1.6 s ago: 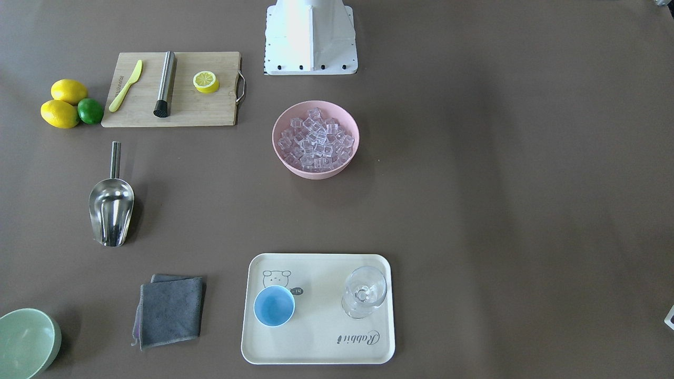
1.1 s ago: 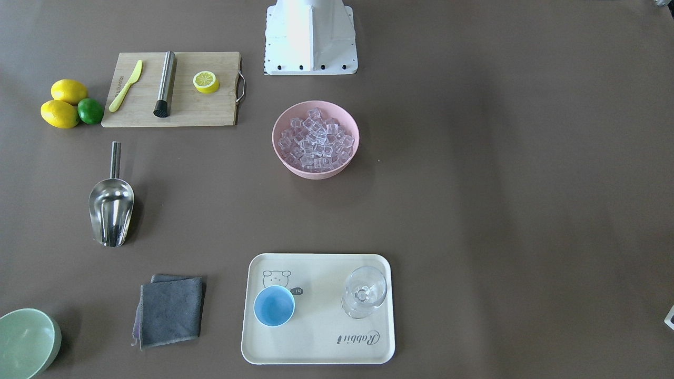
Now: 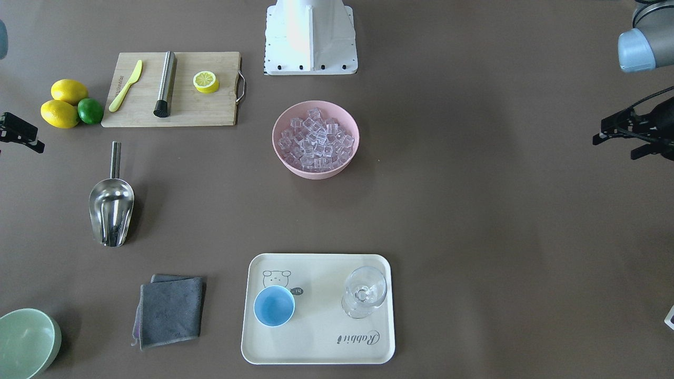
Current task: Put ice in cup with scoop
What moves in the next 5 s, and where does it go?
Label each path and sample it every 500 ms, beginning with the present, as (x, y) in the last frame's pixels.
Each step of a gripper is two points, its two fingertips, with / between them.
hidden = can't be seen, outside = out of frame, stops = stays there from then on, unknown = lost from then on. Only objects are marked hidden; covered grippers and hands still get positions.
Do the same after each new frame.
metal scoop: (112, 201) (112, 201) (112, 201) (112, 200) (119, 190) (100, 182) (91, 177) (91, 171) (117, 156) (143, 140) (168, 125)
robot's left gripper: (629, 155)/(593, 142) (545, 166)/(516, 140) (469, 155)/(451, 122) (440, 147)/(430, 112) (426, 157)/(417, 124) (407, 157)/(399, 128) (393, 166)/(387, 137) (379, 170)/(374, 142) (370, 176)/(365, 147) (360, 173)/(355, 143) (354, 167)/(350, 137)
robot's right gripper: (41, 150)/(1, 156) (104, 144)/(66, 155) (138, 160)/(101, 169) (141, 167)/(114, 173) (128, 160)/(119, 161) (113, 148)/(104, 149) (97, 146)/(87, 149) (92, 143)/(83, 147) (93, 140)/(85, 147) (109, 136)/(101, 144) (134, 104)/(128, 112)

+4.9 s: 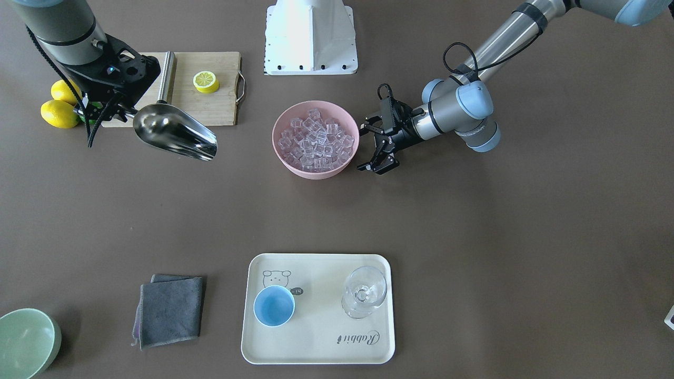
metal scoop: (164, 127) (187, 113) (210, 99) (231, 87) (242, 94) (252, 101) (261, 108) (269, 115) (277, 122) (283, 127) (279, 128)
robot's right gripper: (131, 111)/(125, 119) (151, 86)/(146, 94) (182, 78)/(179, 87) (194, 75)/(192, 84) (208, 83)/(206, 92) (218, 90)/(216, 98) (222, 96)/(220, 104) (228, 101)/(227, 109) (239, 108)/(238, 116) (249, 114)/(247, 122) (248, 119)/(246, 127)

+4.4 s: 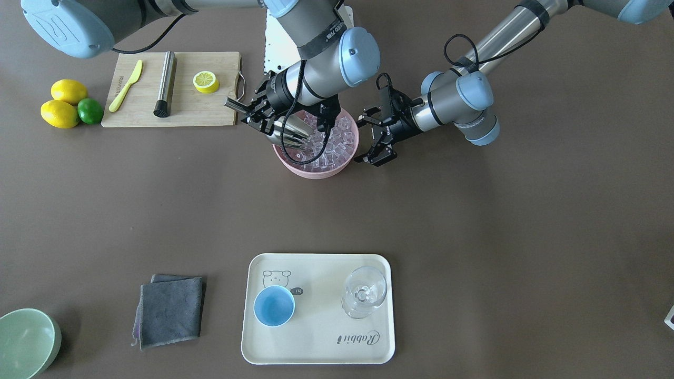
metal scoop: (284, 126) (280, 128) (276, 130) (275, 130) (274, 130) (275, 130) (282, 130) (287, 127) (293, 122) (282, 131) (254, 152)
small portion of clear ice cubes: (318, 141) (315, 142) (313, 142) (312, 142) (311, 141) (312, 141) (316, 140) (318, 136) (320, 132) (302, 139) (267, 156)
robot's left gripper: (352, 159)/(348, 129) (352, 160)/(348, 130) (352, 161)/(349, 130) (352, 160)/(348, 130) (352, 163)/(348, 133) (353, 169)/(349, 138) (352, 172)/(347, 141) (351, 172)/(346, 141) (351, 172)/(346, 141) (352, 171)/(348, 140) (364, 167)/(358, 136)
robot's right gripper: (247, 112)/(245, 120) (250, 118)/(248, 126) (243, 121)/(241, 129) (246, 123)/(244, 130) (244, 120)/(241, 127) (243, 122)/(240, 129) (250, 123)/(247, 130) (254, 120)/(251, 127) (264, 115)/(260, 122) (266, 118)/(261, 125) (255, 127)/(249, 134)

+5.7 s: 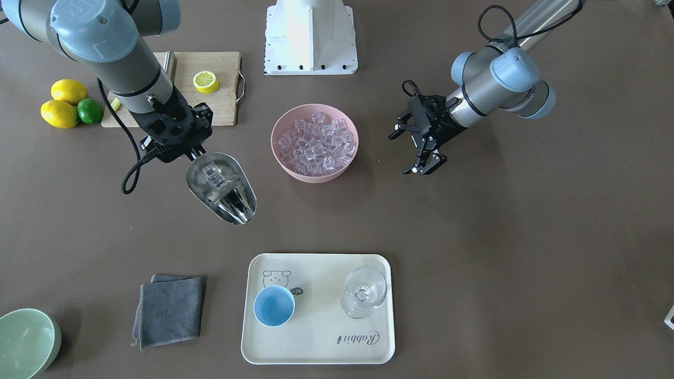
metal scoop: (215, 181) (216, 207) (224, 220) (235, 227) (246, 232) (253, 233) (258, 236) (263, 239) (215, 229) (157, 216) (123, 207)
small portion of clear ice cubes: (217, 181) (219, 207) hidden hidden hidden hidden hidden (278, 308) stops
robot's left gripper: (399, 172)/(387, 140) (440, 182)/(420, 152) (476, 195)/(447, 170) (524, 204)/(488, 182) (580, 196)/(540, 177) (632, 180)/(593, 168) (672, 165)/(634, 159) outside/(666, 145) outside outside outside
robot's right gripper: (204, 151)/(196, 157) (199, 165)/(190, 170) (218, 195)/(208, 199) (231, 198)/(221, 202) (231, 182)/(221, 186) (238, 185)/(228, 188) (243, 190)/(233, 193) (245, 192)/(235, 196) (222, 195)/(211, 199) (159, 169)/(147, 172) (108, 146)/(97, 148)

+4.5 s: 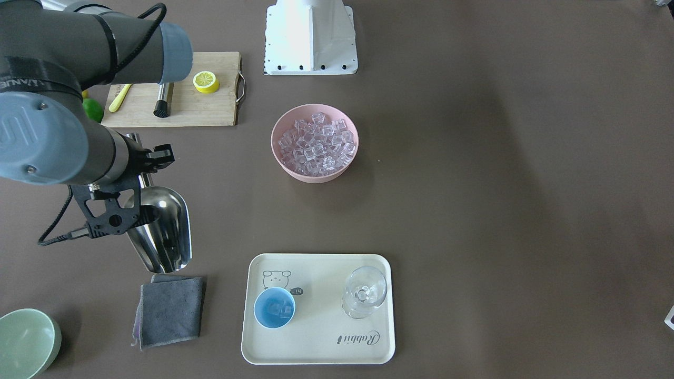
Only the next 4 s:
metal scoop: (156, 216) (122, 207) (89, 198) (85, 194) (100, 194) stops
robot's right gripper: (157, 168)/(145, 171) (107, 146)/(96, 148) (94, 153)/(84, 153) (106, 153)/(96, 153) (116, 156)/(107, 156) (119, 159)/(106, 159) (124, 159)/(101, 160) (90, 174)/(47, 175) outside

